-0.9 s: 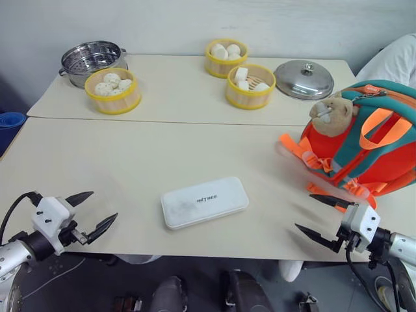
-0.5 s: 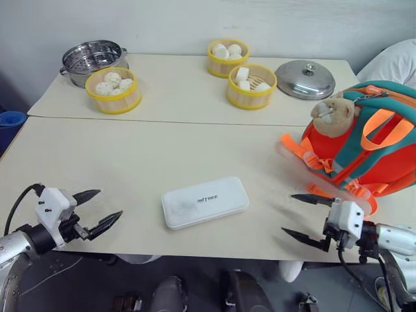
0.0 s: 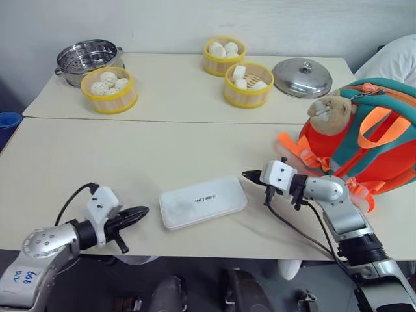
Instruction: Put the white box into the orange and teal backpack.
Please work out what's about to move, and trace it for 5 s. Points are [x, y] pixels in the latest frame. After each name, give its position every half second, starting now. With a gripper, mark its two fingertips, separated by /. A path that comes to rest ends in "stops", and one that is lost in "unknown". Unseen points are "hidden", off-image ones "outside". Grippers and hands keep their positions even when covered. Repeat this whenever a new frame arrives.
white box: [205, 203] [208, 202] [213, 204] [214, 204] [214, 204] [211, 198] [211, 195] [204, 197] [187, 190] [145, 162] [166, 147]
orange and teal backpack: [369, 139] [369, 139] [369, 139] [369, 139] [369, 139] [369, 139] [369, 139] [369, 139] [352, 135] [290, 128] [293, 139]
tan plush keychain: [332, 116] [332, 116] [332, 116] [332, 116] [332, 116] [332, 116] [332, 116] [332, 116] [311, 114] [233, 112] [244, 131]
left gripper: [148, 207]/[150, 210] [162, 205]/[163, 207] [157, 203]/[163, 209] [159, 199]/[166, 200] [177, 194]/[186, 192] [194, 194]/[202, 192] [196, 197]/[201, 195] [187, 201]/[192, 201] [170, 195]/[174, 196] [134, 170]/[138, 170] [152, 155]/[156, 156]
right gripper: [242, 172]/[242, 174] [250, 200]/[250, 203] [270, 216]/[270, 219] [271, 209]/[271, 211] [257, 207]/[257, 209] [251, 201]/[251, 203] [276, 204]/[270, 215] [326, 170]/[309, 179] [310, 147]/[297, 149] [224, 138]/[218, 140] [246, 159]/[241, 161]

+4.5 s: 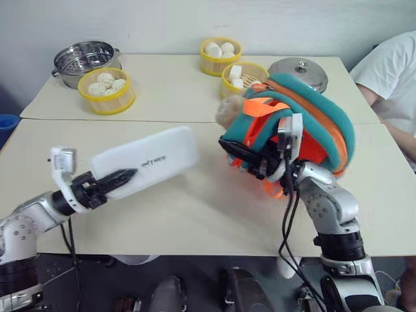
white box: [145, 162] [166, 147] [187, 131] [201, 112] [198, 99] [198, 114] [255, 131] hidden hidden hidden hidden
orange and teal backpack: [290, 128] [293, 139] [296, 150] [296, 155] [294, 156] [292, 157] [295, 154] [290, 152] [289, 148] [288, 148] [286, 154]
tan plush keychain: [233, 112] [244, 131] [254, 149] [256, 157] [253, 158] [253, 165] [253, 160] [234, 165] [242, 151] [243, 141] [212, 147]
left gripper: [134, 170]/[138, 170] [152, 155]/[156, 156] [169, 140]/[174, 141] [180, 124]/[185, 124] [178, 113]/[182, 113] [177, 126]/[181, 126] [239, 139]/[239, 143] [259, 141]/[258, 145] [242, 140]/[239, 169] [234, 138]/[237, 158] [200, 145]/[205, 160]
right gripper: [224, 138]/[218, 140] [246, 159]/[241, 161] [268, 180]/[264, 182] [277, 190]/[273, 192] [276, 192]/[272, 194] [274, 190]/[270, 192] [272, 187]/[268, 190] [261, 180]/[257, 182] [259, 173]/[255, 175] [262, 176]/[257, 178] [271, 180]/[266, 182]

